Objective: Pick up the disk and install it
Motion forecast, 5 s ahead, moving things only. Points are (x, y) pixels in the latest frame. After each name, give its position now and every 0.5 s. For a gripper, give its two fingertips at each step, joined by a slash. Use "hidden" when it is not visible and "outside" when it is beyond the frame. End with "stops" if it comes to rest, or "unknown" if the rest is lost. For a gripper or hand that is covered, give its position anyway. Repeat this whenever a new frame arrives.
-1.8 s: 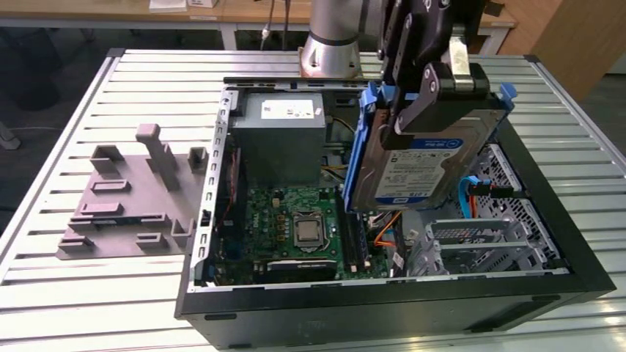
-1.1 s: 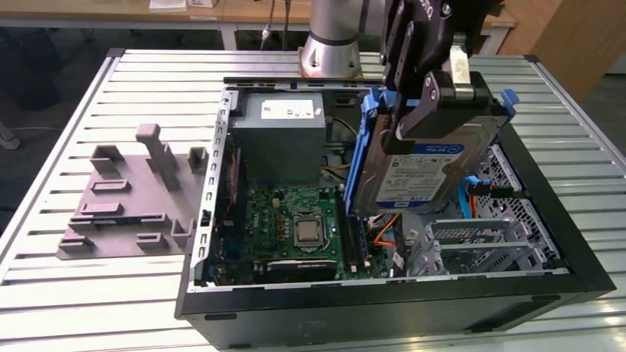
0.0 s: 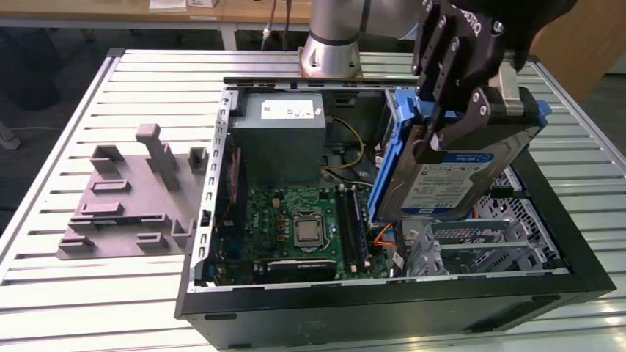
hard disk in blue caddy: (448, 164) (454, 166) (460, 168) (467, 170) (478, 173) (489, 175) (500, 177) (509, 179) (513, 179) (516, 180) (520, 182)
gripper: (418, 132)/(426, 155) (427, 134)/(435, 157) (428, 134)/(436, 158) (437, 138)/(446, 162) (448, 141)/(457, 165) (459, 143)/(469, 167) (470, 145)/(481, 169) (479, 146)/(490, 170) (483, 146)/(494, 170) (487, 148)/(499, 172) (491, 150)/(502, 174)

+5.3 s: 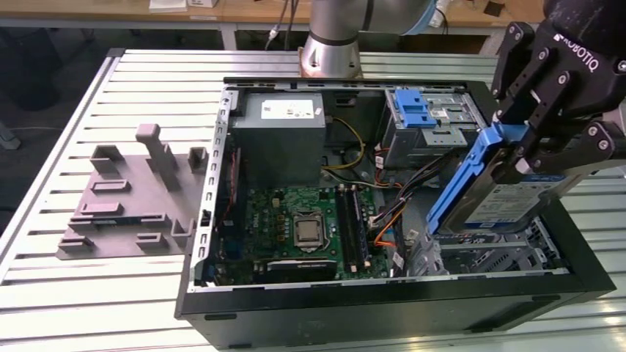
hard disk in blue caddy: (522, 183) (527, 185) (529, 186) (530, 187) (529, 188) (528, 189) (527, 190) (526, 192) (524, 194) (522, 197) (520, 199)
gripper: (493, 151)/(505, 175) (497, 153)/(509, 177) (501, 154)/(513, 178) (502, 155)/(514, 179) (501, 157)/(513, 180) (500, 158)/(511, 182) (499, 158)/(511, 182) (498, 160)/(509, 184) (496, 163)/(507, 186) (494, 166)/(505, 189) (492, 169)/(503, 192)

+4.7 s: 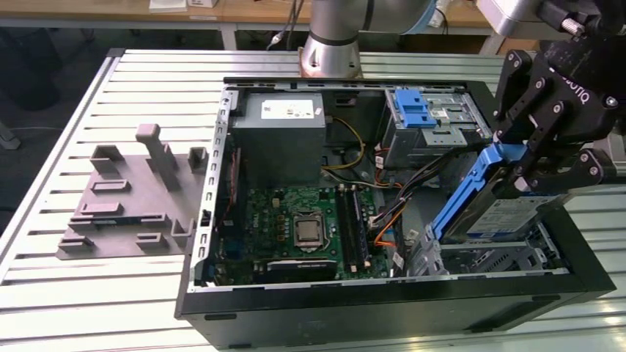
hard disk in blue caddy: (521, 198) (519, 200) (516, 203) (513, 205) (510, 208) (507, 211) (504, 213) (501, 216) (498, 219) (495, 222) (492, 224)
gripper: (493, 167)/(504, 190) (491, 170)/(502, 193) (489, 173)/(499, 196) (487, 176)/(497, 199) (485, 178)/(495, 201) (483, 181)/(492, 204) (480, 184)/(490, 207) (478, 188)/(487, 210) (476, 191)/(485, 213) (473, 194)/(482, 216) (471, 197)/(480, 219)

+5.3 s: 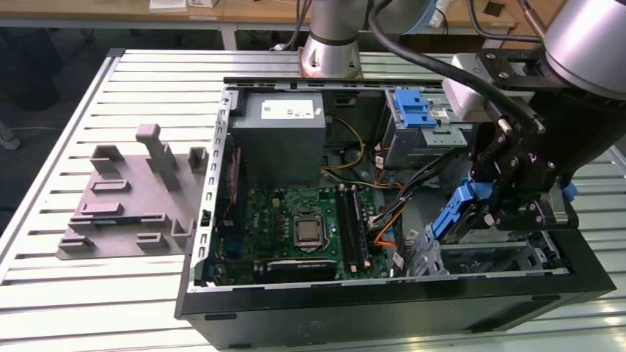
hard disk in blue caddy: (491, 226) (488, 228) (486, 230) (484, 233) (481, 235) (480, 236) (479, 237) (471, 244) (465, 251) stops
gripper: (470, 199)/(478, 221) (468, 202)/(476, 224) (465, 205)/(473, 227) (463, 208)/(471, 229) (461, 211)/(469, 232) (461, 211)/(468, 233) (461, 211)/(468, 233) (460, 208)/(470, 235) (461, 213)/(468, 231) (464, 221)/(465, 223) (464, 222)/(464, 222)

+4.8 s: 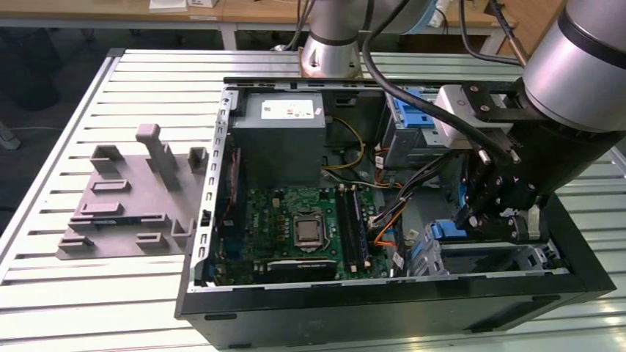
gripper: (464, 222)/(464, 222) (464, 222)/(464, 222) (464, 222)/(464, 222) (466, 222)/(466, 222) (475, 221)/(476, 222) (488, 220)/(489, 221) (498, 219)/(498, 219) (500, 214)/(500, 214) (502, 209)/(502, 209) (507, 204)/(508, 205) (508, 200)/(508, 201)

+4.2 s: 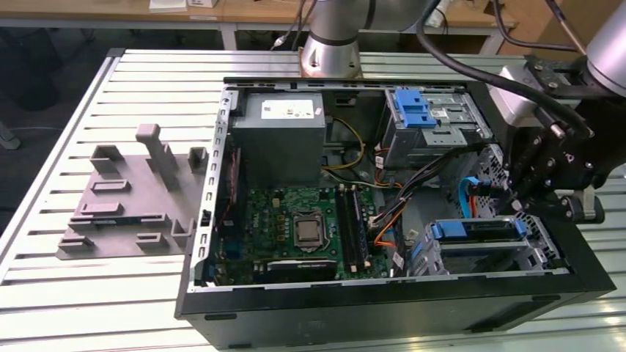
gripper: (504, 207)/(504, 208) (508, 203)/(509, 203) (508, 197)/(508, 198) (507, 189)/(507, 189) (507, 187)/(507, 188) (506, 187)/(506, 187) (502, 182)/(504, 187) (497, 178)/(502, 189) (496, 178)/(501, 188) (495, 178)/(502, 193) (495, 181)/(502, 196)

